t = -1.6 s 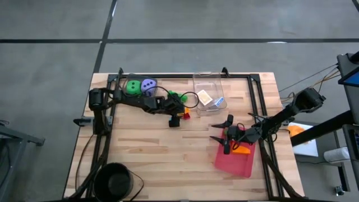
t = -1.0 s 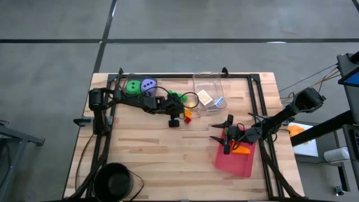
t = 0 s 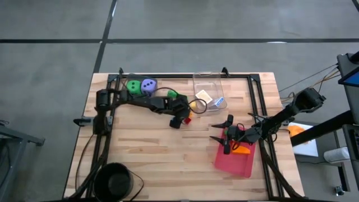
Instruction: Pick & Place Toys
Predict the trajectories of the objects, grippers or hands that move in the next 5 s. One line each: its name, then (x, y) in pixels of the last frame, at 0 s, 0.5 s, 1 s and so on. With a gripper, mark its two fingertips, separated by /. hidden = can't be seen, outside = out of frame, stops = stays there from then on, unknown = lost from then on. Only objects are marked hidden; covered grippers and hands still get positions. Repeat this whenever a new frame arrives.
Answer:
yellow toy brick: (188, 114) hidden hidden hidden (182, 122) (180, 124) (179, 125) (179, 126) (179, 128) (185, 135) (200, 139)
robot's left gripper: (186, 107)/(183, 117) (184, 111)/(183, 116) (179, 111)/(178, 115) (185, 119)/(184, 123) (182, 121)/(181, 126) (180, 125)/(179, 129) (180, 125)/(179, 130) (180, 125)/(179, 130) (178, 126)/(177, 134) (178, 122)/(175, 136) (177, 122)/(175, 136)
robot's right gripper: (210, 136)/(211, 127) (210, 136)/(211, 127) (210, 136)/(211, 127) (204, 134)/(206, 126) (185, 131)/(188, 122) (182, 128)/(184, 119) (176, 131)/(178, 122) (176, 129)/(177, 124) (176, 131)/(177, 127) (182, 138)/(182, 133) (196, 142)/(196, 137)

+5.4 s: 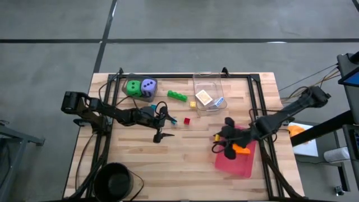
yellow toy brick: (218, 138) (225, 150) hidden hidden (227, 158) stops
robot's left gripper: (177, 122)/(174, 136) (177, 122)/(174, 135) (177, 121)/(175, 135) (177, 121)/(175, 134) (177, 121)/(175, 134) (176, 121)/(175, 134) (173, 113)/(173, 126) (173, 114)/(171, 127) (176, 114)/(174, 125) (174, 118)/(173, 122) (174, 120)/(174, 122)
robot's right gripper: (213, 142)/(213, 138) (223, 153)/(224, 149) (226, 161)/(228, 154) (222, 159)/(225, 147) (207, 149)/(208, 140) (199, 148)/(200, 139) (201, 145)/(201, 137) (201, 147)/(201, 139) (201, 147)/(201, 139) (201, 147)/(201, 139) (200, 144)/(200, 136)

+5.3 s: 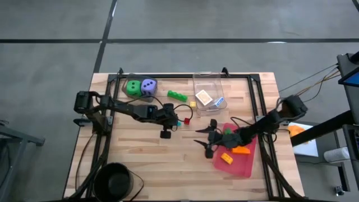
small blue cube: (178, 123) (183, 127) (184, 129) (185, 131) (188, 135) (191, 140) (198, 143) (214, 144) hidden hidden hidden
robot's left gripper: (176, 122)/(176, 124) (181, 126)/(181, 129) (183, 128)/(183, 131) (184, 130)/(184, 133) (183, 130)/(183, 133) (176, 122)/(173, 134) (167, 120)/(166, 132) stops
robot's right gripper: (194, 140)/(196, 132) (186, 137)/(188, 130) (185, 134)/(188, 127) (185, 133)/(187, 126) (185, 132)/(186, 129) (183, 145)/(183, 142) (198, 144)/(198, 142) (215, 147)/(215, 144) (228, 150)/(228, 147) (227, 154)/(229, 145) (213, 149)/(216, 137)

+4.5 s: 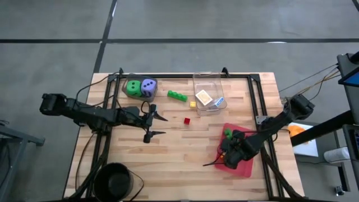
long green toy brick: (177, 96) (177, 96) (177, 96) (177, 96) (177, 96) (177, 96) (176, 98) (176, 101) (179, 111) (183, 122) (187, 129)
robot's left gripper: (168, 121)/(166, 133) (168, 121)/(166, 132) (168, 119)/(167, 131) (175, 110)/(176, 120) (178, 91)/(178, 101) (176, 93)/(175, 102) (171, 98)/(172, 104) (170, 102)/(170, 106) (177, 108)/(176, 112) (182, 124)/(181, 130) (193, 130)/(192, 135)
robot's right gripper: (227, 154)/(229, 145) (213, 149)/(216, 137) (198, 154)/(199, 141) (202, 149)/(202, 136) (203, 153)/(202, 141) (203, 154)/(202, 141) (203, 154)/(201, 141) (203, 154)/(201, 141) (203, 153)/(201, 141) (200, 139)/(201, 127) (197, 135)/(199, 123)

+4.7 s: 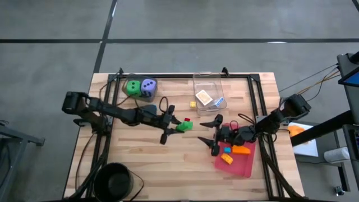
long green toy brick: (184, 127) (189, 130) (195, 134) (197, 137) (206, 140) (220, 147) (225, 154) stops
robot's left gripper: (185, 127)/(184, 132) (197, 134)/(195, 139) (196, 136)/(195, 141) (189, 130)/(185, 143) (172, 122)/(170, 136) (172, 122)/(170, 135) (172, 122)/(170, 135) (172, 121)/(170, 135) (172, 121)/(170, 135) (172, 121)/(170, 135) (175, 121)/(175, 134)
robot's right gripper: (198, 137)/(200, 125) (196, 136)/(198, 124) (192, 135)/(193, 130) (193, 137)/(194, 133) (197, 142)/(197, 138) (220, 147)/(221, 143) (223, 156)/(224, 152) (217, 160)/(221, 147) (200, 158)/(204, 144) (190, 168)/(187, 151) (208, 144)/(207, 129)

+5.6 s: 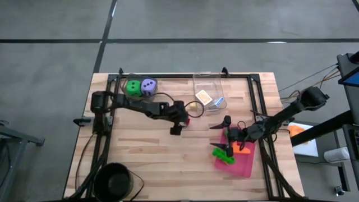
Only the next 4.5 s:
small red cube: (187, 121) hidden (187, 121) (195, 131) (203, 135) (211, 138) (220, 141) (229, 144) stops
robot's left gripper: (186, 114)/(185, 126) (188, 117)/(186, 127) (187, 118)/(186, 122) (197, 129)/(196, 133) (203, 135)/(201, 140) (216, 137)/(214, 142) (224, 139)/(222, 146) (224, 138)/(219, 151) (220, 133)/(216, 146) (195, 116)/(195, 128)
robot's right gripper: (210, 143)/(210, 129) (207, 144)/(207, 130) (207, 144)/(207, 130) (207, 143)/(207, 129) (217, 143)/(215, 128) (224, 137)/(223, 122) (223, 138)/(222, 123) (223, 138)/(221, 123) (219, 143)/(217, 127) (214, 145)/(212, 130)

